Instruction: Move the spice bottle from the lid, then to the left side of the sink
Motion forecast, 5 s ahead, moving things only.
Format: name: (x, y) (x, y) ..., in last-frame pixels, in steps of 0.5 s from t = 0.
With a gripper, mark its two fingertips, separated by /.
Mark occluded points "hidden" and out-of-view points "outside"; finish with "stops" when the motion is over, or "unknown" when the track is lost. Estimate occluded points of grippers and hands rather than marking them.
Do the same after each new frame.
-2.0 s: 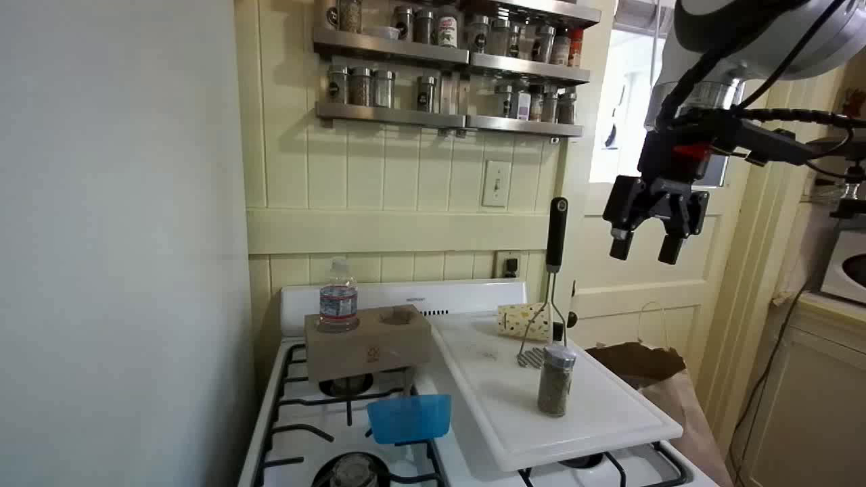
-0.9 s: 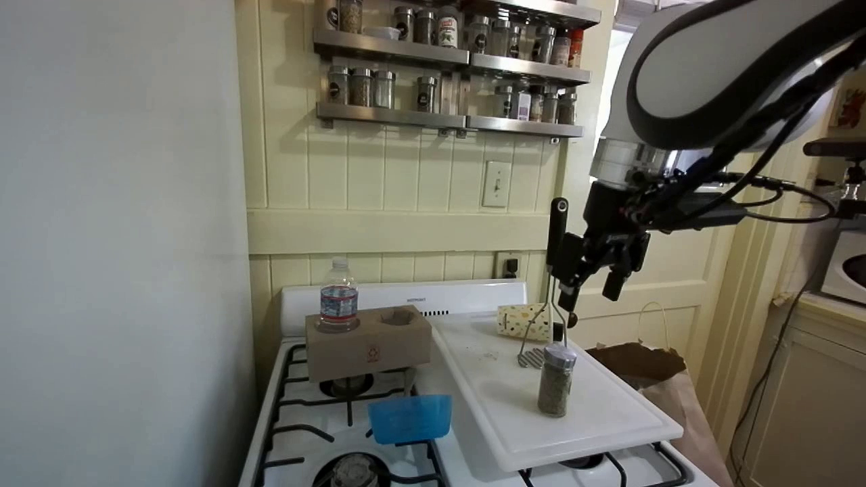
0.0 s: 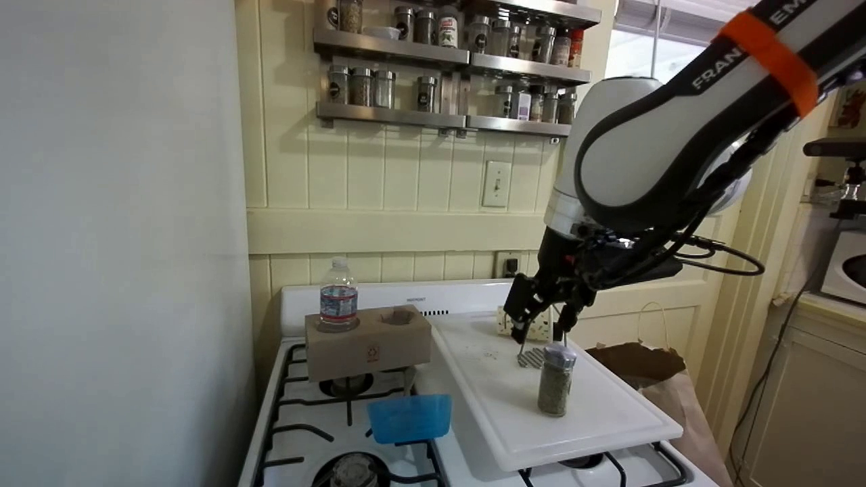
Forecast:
glass spice bottle: (556, 380) (554, 382) (552, 384) (549, 386) (551, 386) (552, 386) (545, 380) (479, 334) (438, 333) (455, 353) (457, 373)
blue plastic bowl: (409, 418) (409, 418) (409, 418) (409, 418) (409, 418) (409, 418) (409, 418) (409, 418) (409, 418) (414, 417) (427, 414)
gripper: (560, 328)/(519, 339) (564, 366)/(520, 380) (557, 365)/(514, 377) (552, 379)/(529, 386) (577, 376)/(531, 390) (573, 374)/(531, 386) (562, 381)/(538, 388) (490, 331)/(468, 339) (441, 326)/(420, 334) (460, 350)/(440, 361) (469, 366)/(450, 381)

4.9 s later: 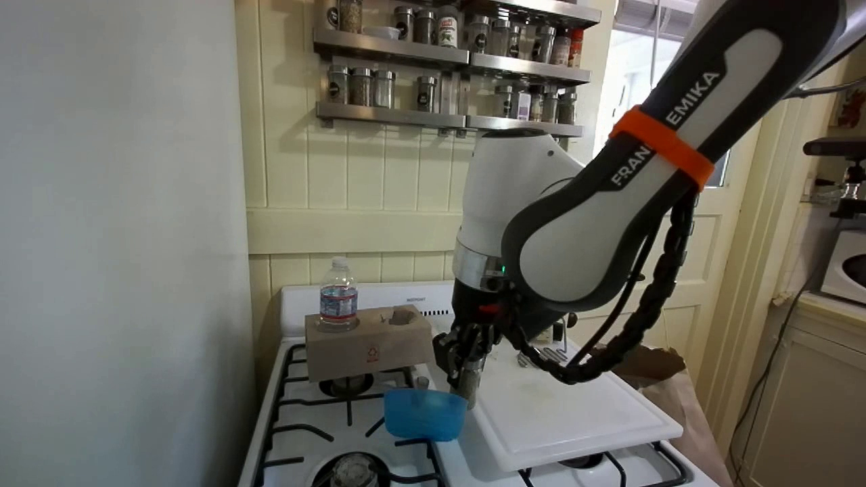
glass spice bottle: (468, 376) (425, 365) (381, 354) (330, 351) (329, 358) (335, 380) (320, 384) (305, 386) (317, 398) (328, 409) (332, 413)
blue plastic bowl: (425, 414) (432, 412) (440, 411) stops
gripper: (473, 369)/(453, 383) (453, 366)/(435, 382) (420, 352)/(401, 366) (334, 341)/(311, 358) (336, 346)/(314, 364) (341, 373)/(324, 396) (311, 370)/(295, 395) (312, 372)/(295, 397) (321, 378)/(306, 403) (333, 398)/(317, 422) (342, 393)/(314, 433)

